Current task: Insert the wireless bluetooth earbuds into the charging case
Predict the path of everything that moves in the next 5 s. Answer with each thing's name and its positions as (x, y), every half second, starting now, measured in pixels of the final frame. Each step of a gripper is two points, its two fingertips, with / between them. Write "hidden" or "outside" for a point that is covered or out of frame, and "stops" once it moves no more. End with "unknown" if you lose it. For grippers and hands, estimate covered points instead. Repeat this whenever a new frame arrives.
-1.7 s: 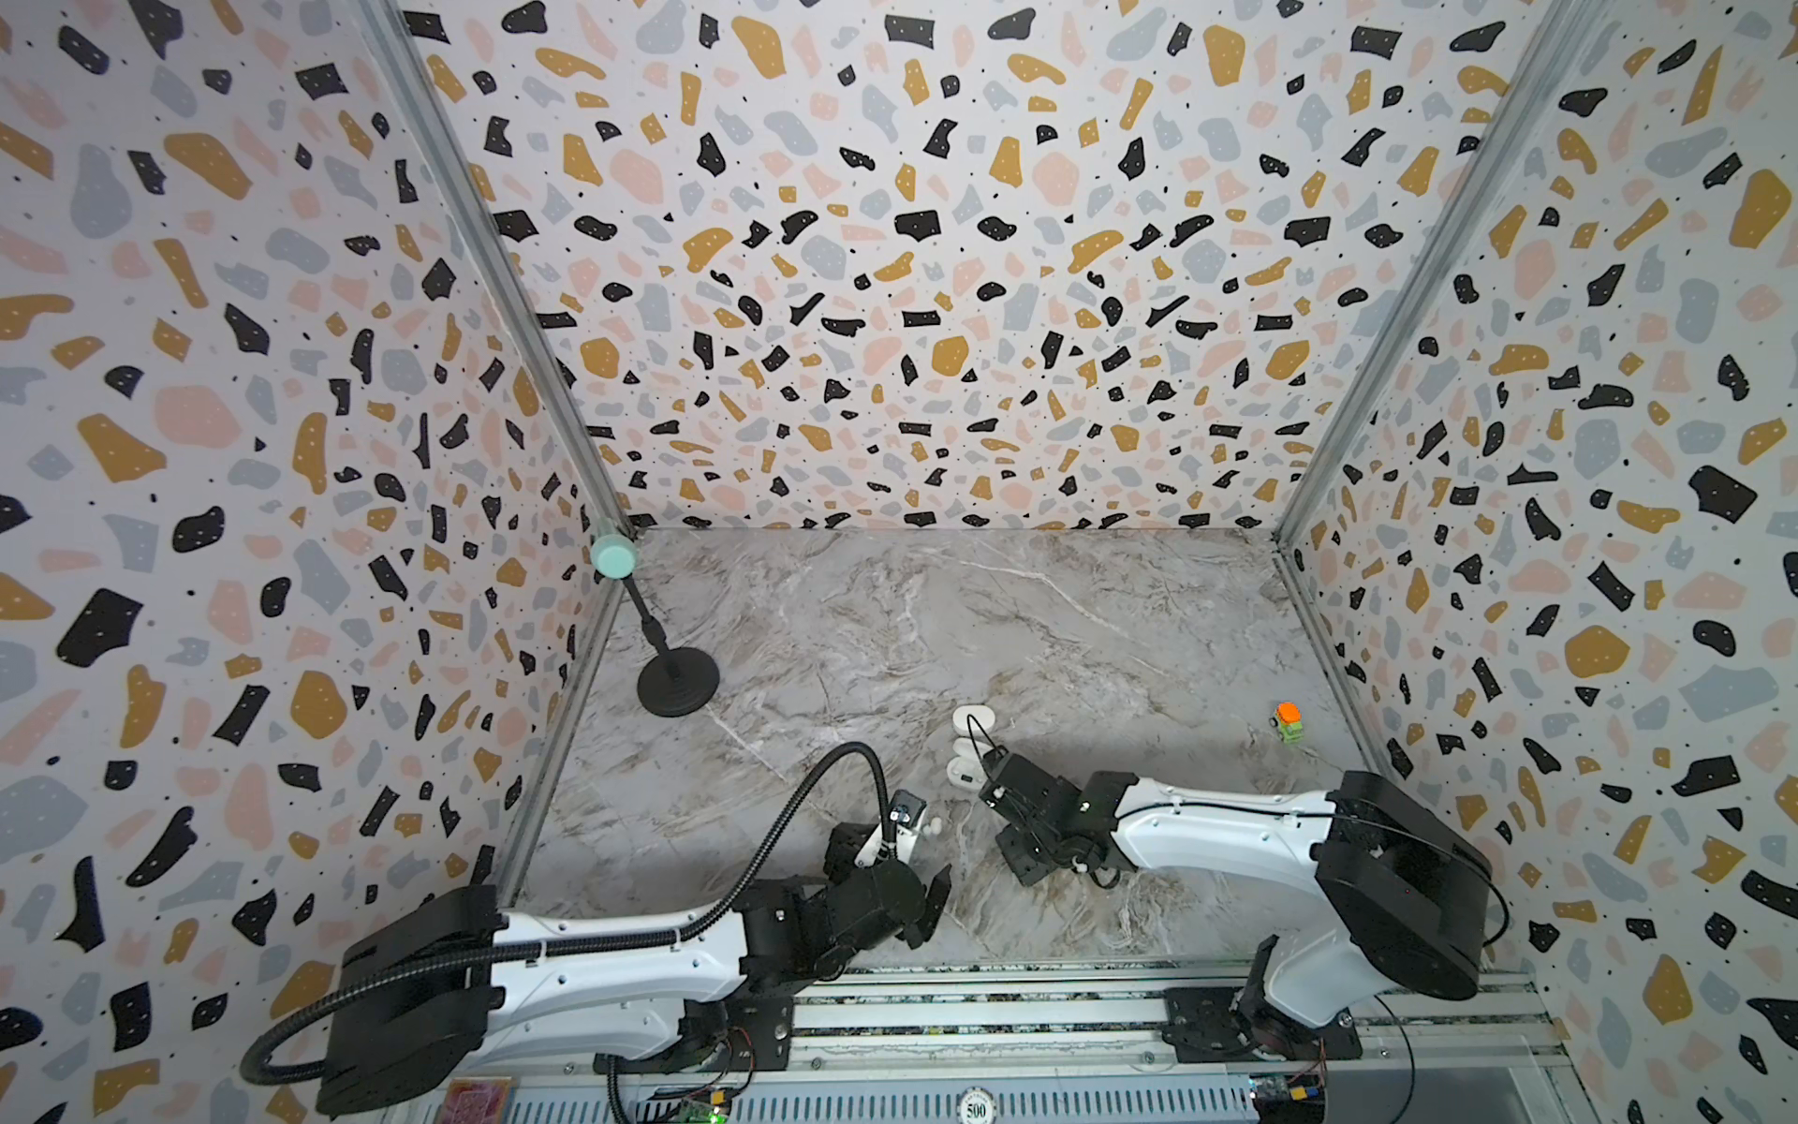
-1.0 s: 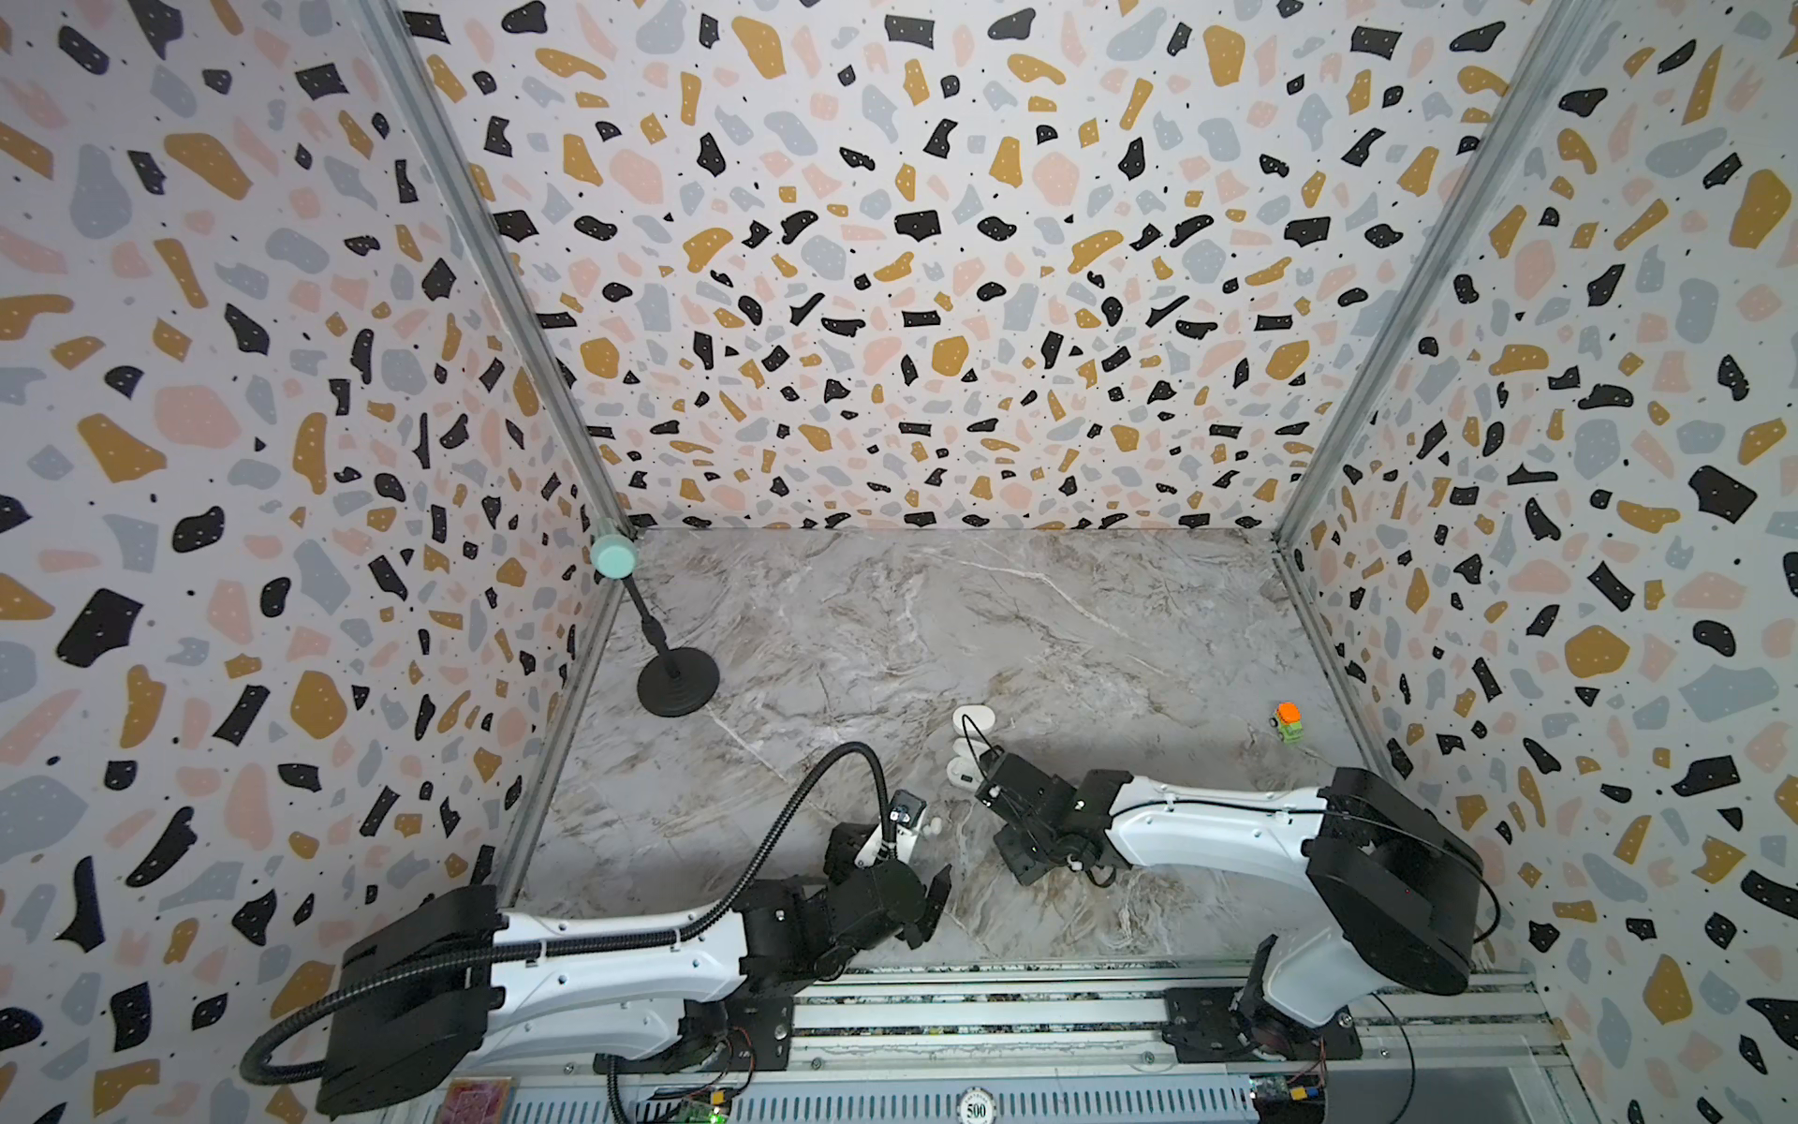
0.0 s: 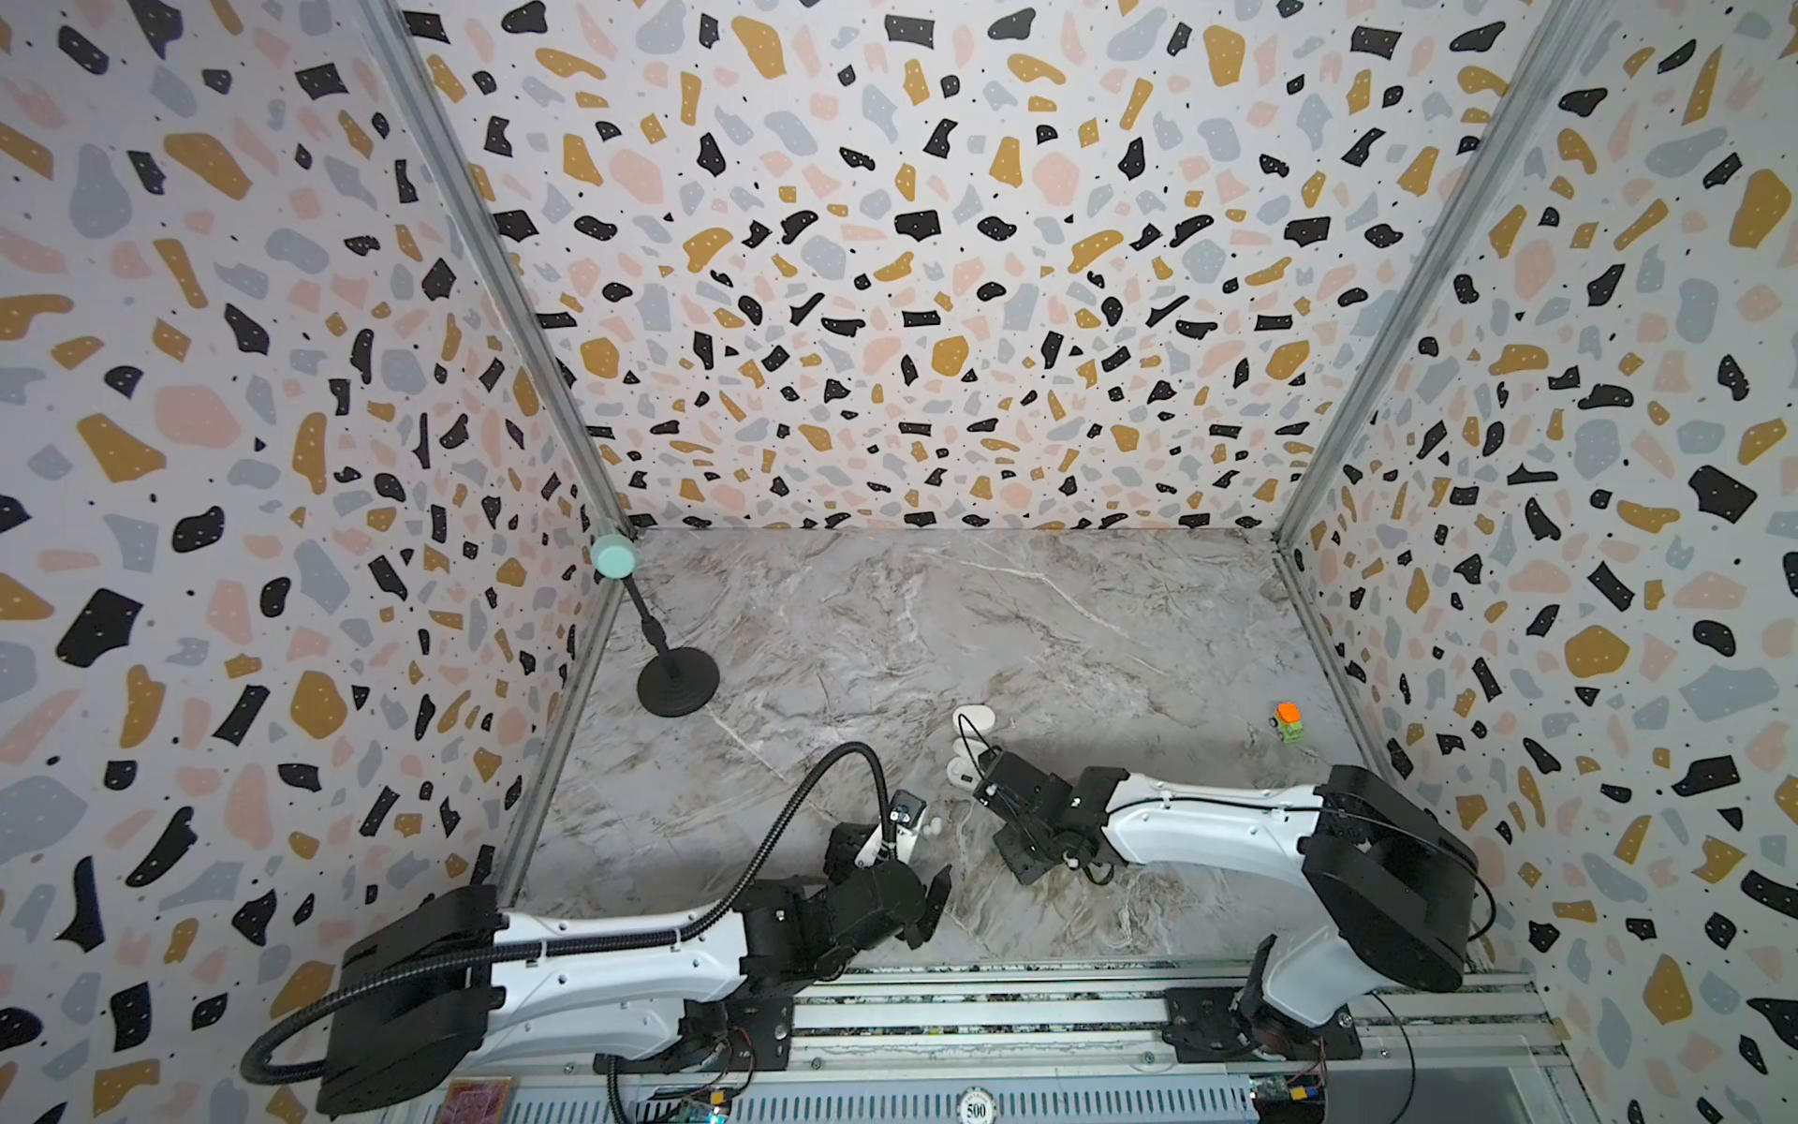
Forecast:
robot's right gripper: (1019, 845)/(1030, 837) (1018, 846)/(1030, 837) (1015, 844)/(1028, 835) (1016, 843)/(1027, 835) (1020, 841)/(1029, 836) (1027, 824)/(1058, 812) (1092, 938)/(1134, 939) (1106, 979)/(1149, 986) (1109, 964)/(1145, 972) stops

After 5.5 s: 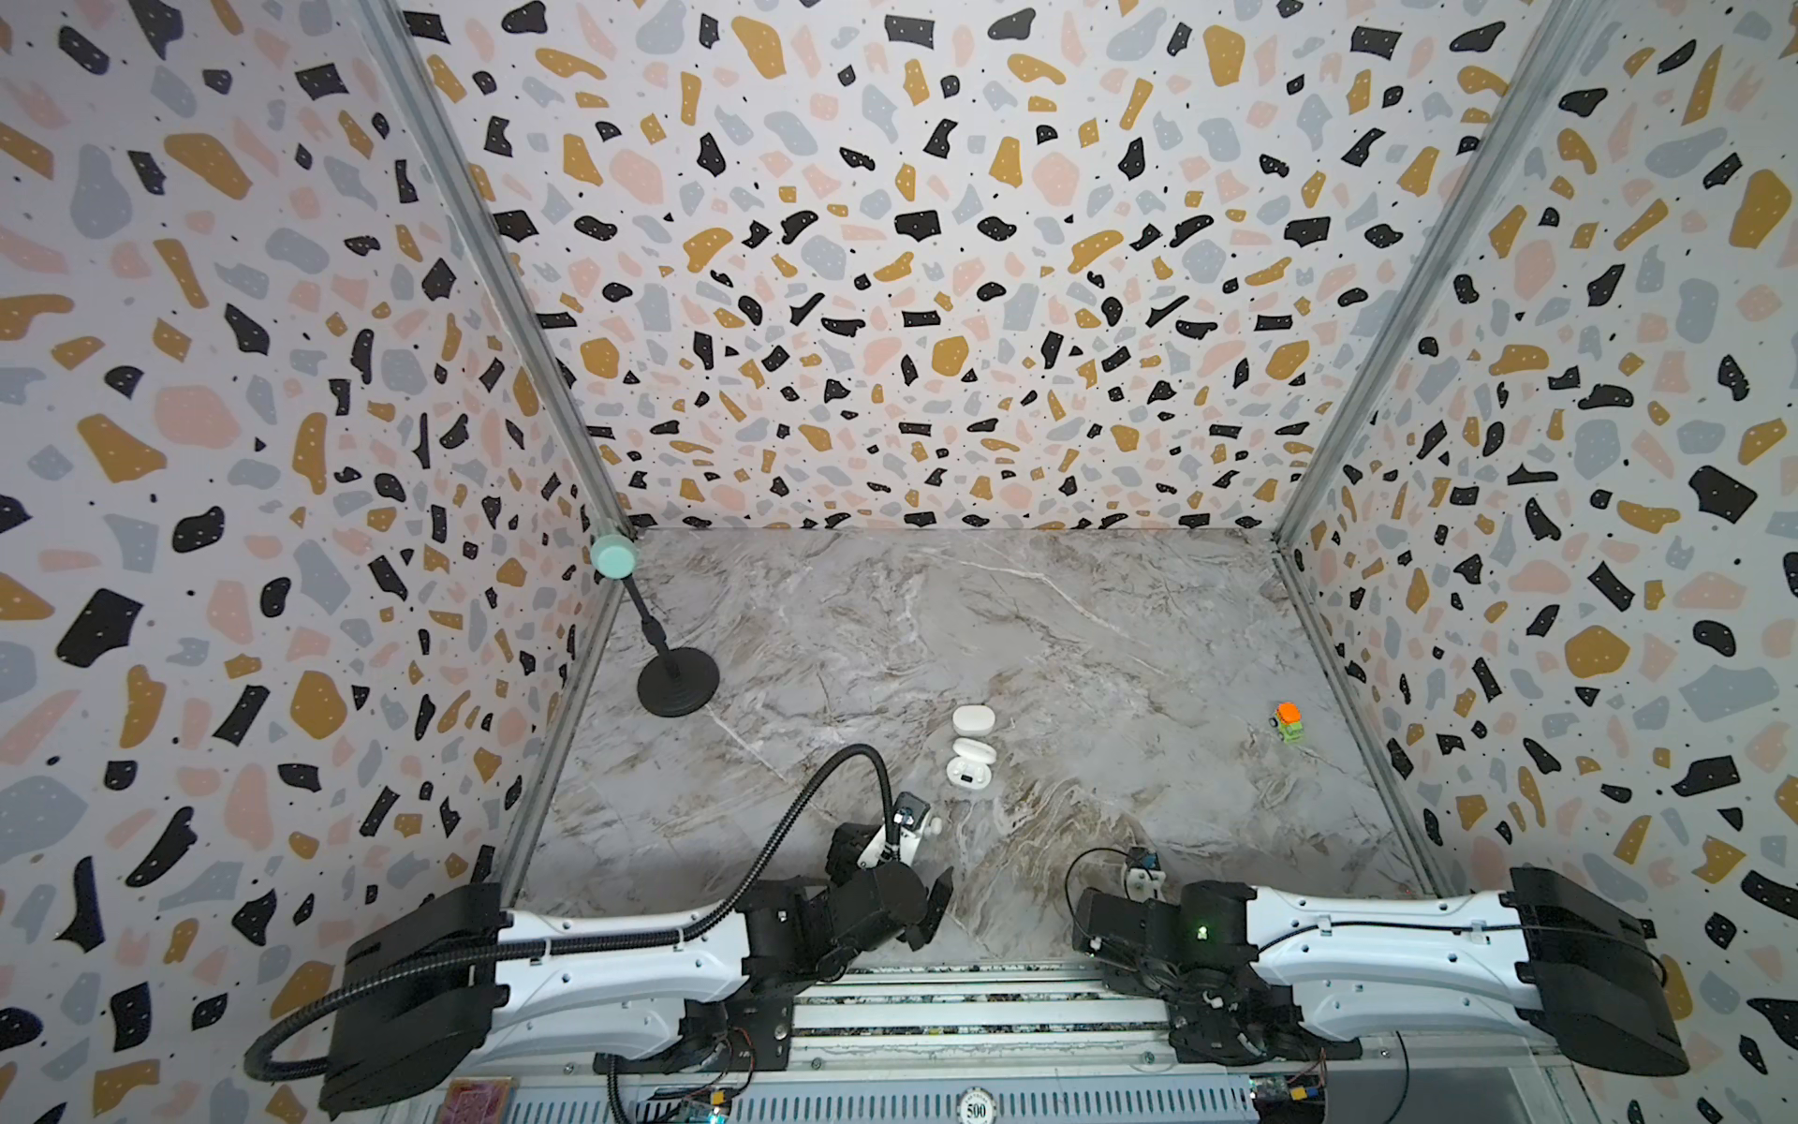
robot's right gripper: (1117, 968)/(1134, 970) (1125, 964)/(1142, 967) (1121, 951)/(1138, 954) (1113, 911)/(1128, 914) (1088, 892)/(1104, 892) (1084, 893)/(1101, 892) (1080, 887)/(1100, 886) (1080, 884)/(1101, 884) (1095, 891)/(1114, 891) stops

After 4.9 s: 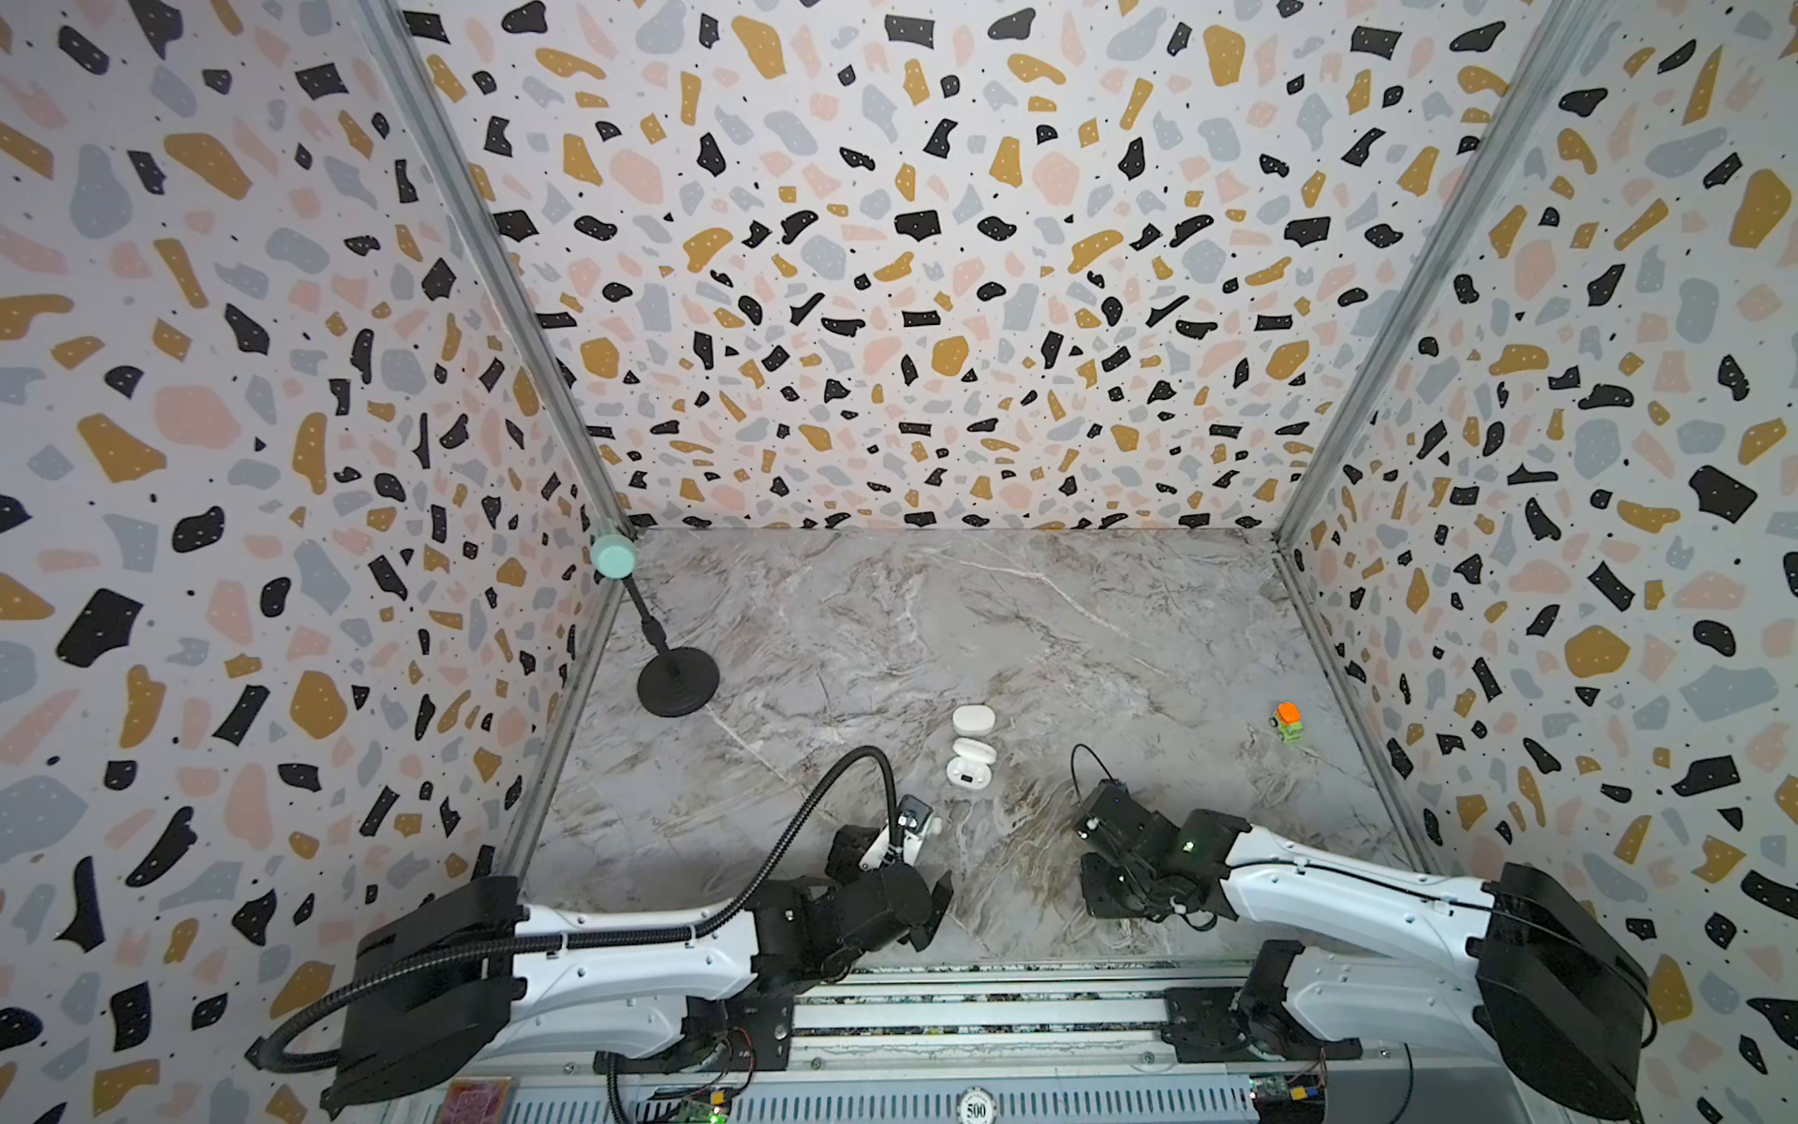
robot's left gripper: (883, 834)/(948, 873) (883, 835)/(948, 874) (883, 835)/(948, 874) (883, 835)/(948, 874) (883, 834)/(948, 873) (883, 834)/(949, 873) (883, 834)/(949, 873) (885, 832)/(950, 870) (883, 781)/(958, 810) (789, 714)/(875, 732) (767, 729)/(852, 745)
robot's right gripper: (1090, 895)/(1106, 895) (1086, 895)/(1100, 895) (1080, 888)/(1099, 888) (1089, 892)/(1107, 891) (1085, 894)/(1102, 893) (1085, 895)/(1099, 894) (1083, 895)/(1095, 894) (1083, 885)/(1094, 885) (1061, 825)/(1072, 824) (1014, 777)/(1025, 775) (990, 765)/(1000, 762)

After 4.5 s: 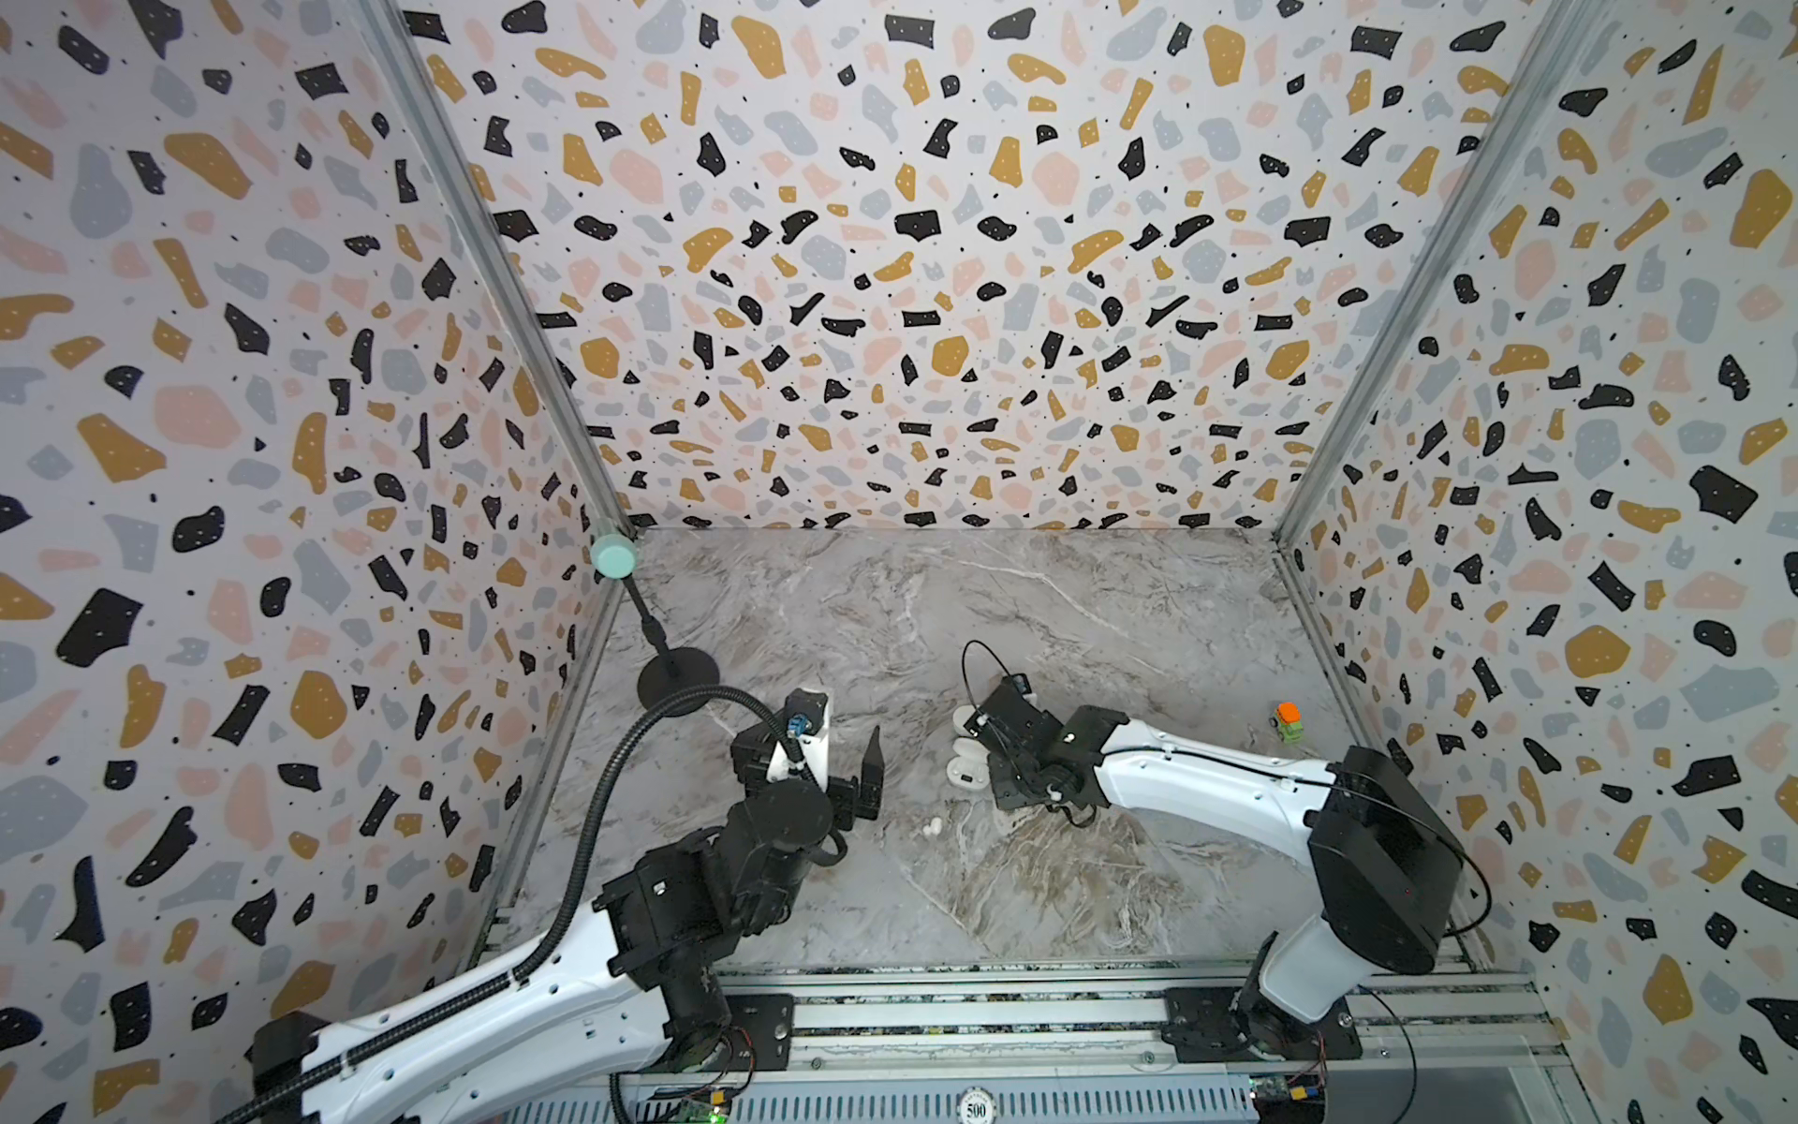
robot's right gripper: (1014, 777)/(1025, 775) (990, 765)/(1000, 762) (983, 765)/(993, 761) stops

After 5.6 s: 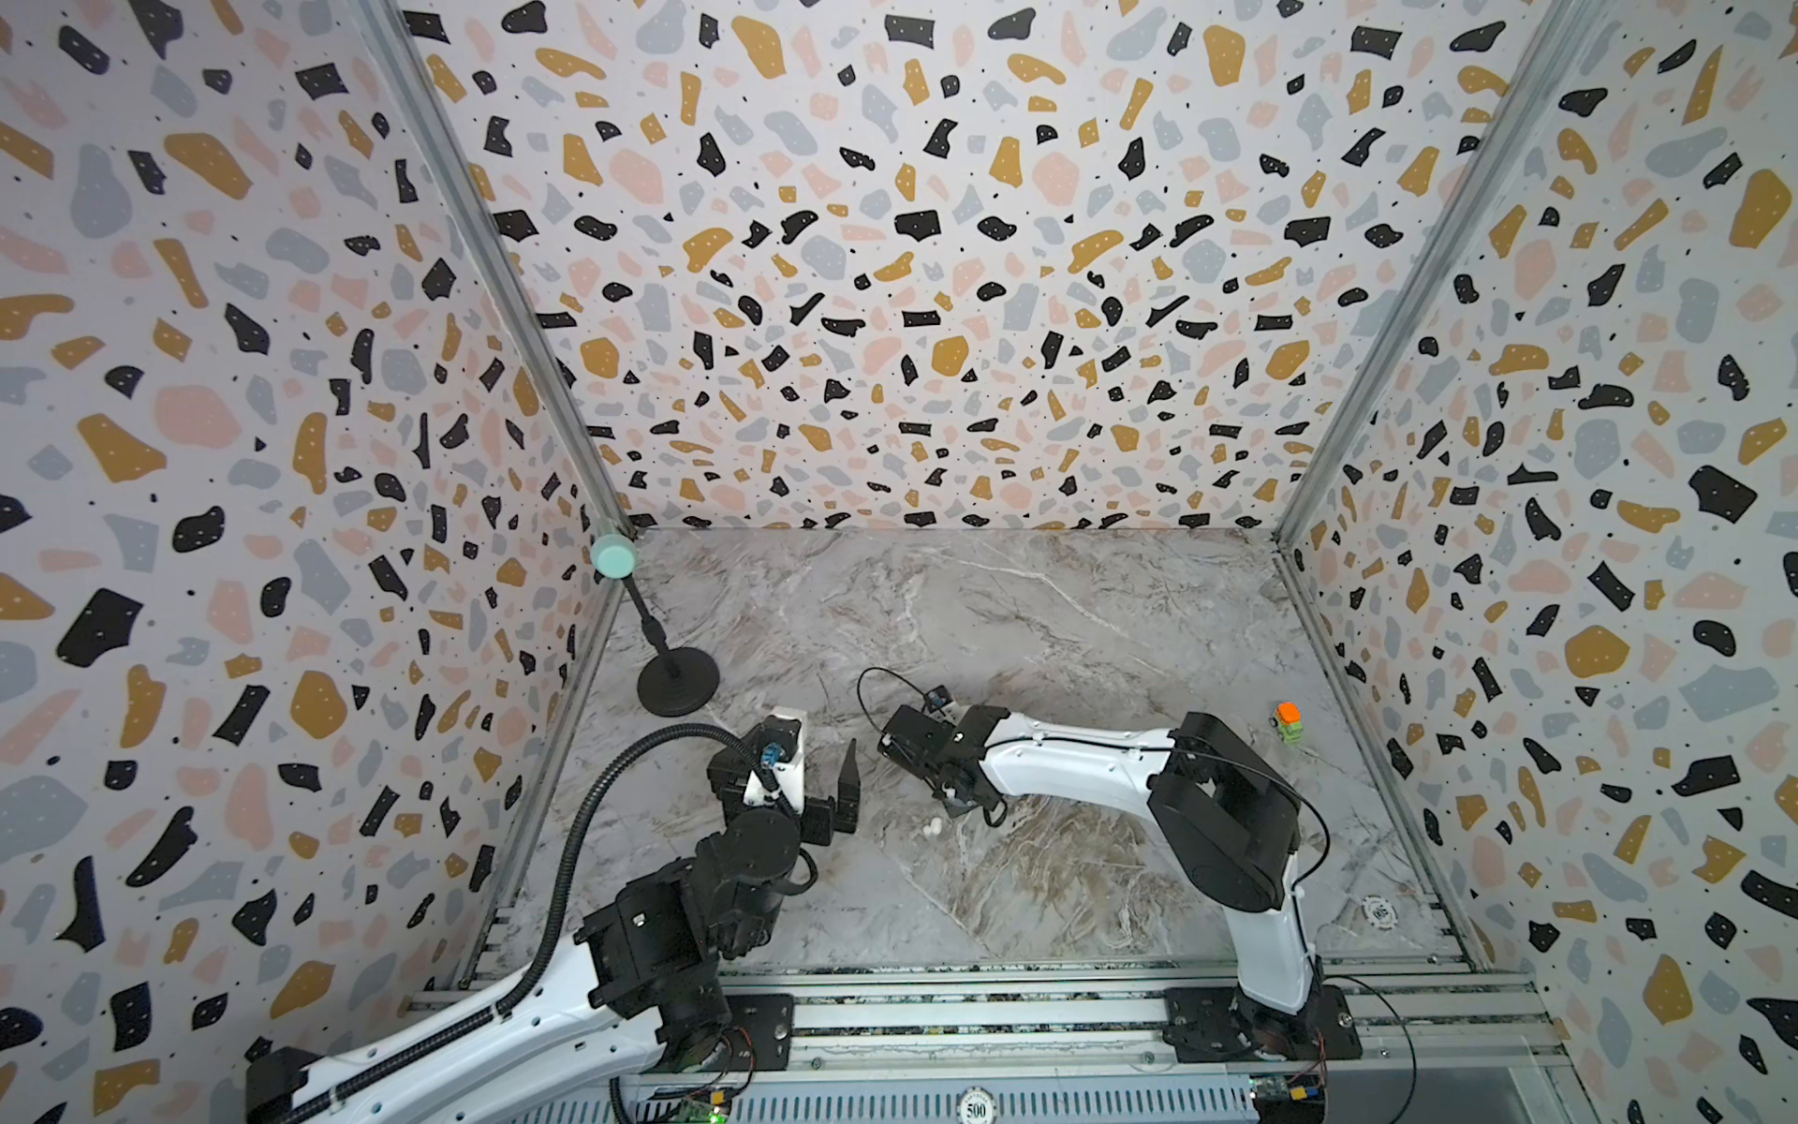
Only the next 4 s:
robot's left gripper: (766, 728)/(852, 744) (766, 728)/(852, 744) (766, 728)/(852, 744) (765, 728)/(851, 743) (770, 729)/(855, 745) (810, 754)/(888, 779) (813, 754)/(890, 784) (817, 757)/(893, 788) (834, 767)/(907, 801)
robot's right gripper: (977, 776)/(991, 769) (976, 777)/(992, 768) (975, 776)/(992, 766) (971, 773)/(991, 763) (953, 777)/(1000, 760) (935, 809)/(990, 803) (931, 821)/(966, 821) (930, 824)/(953, 824) (928, 828)/(952, 826)

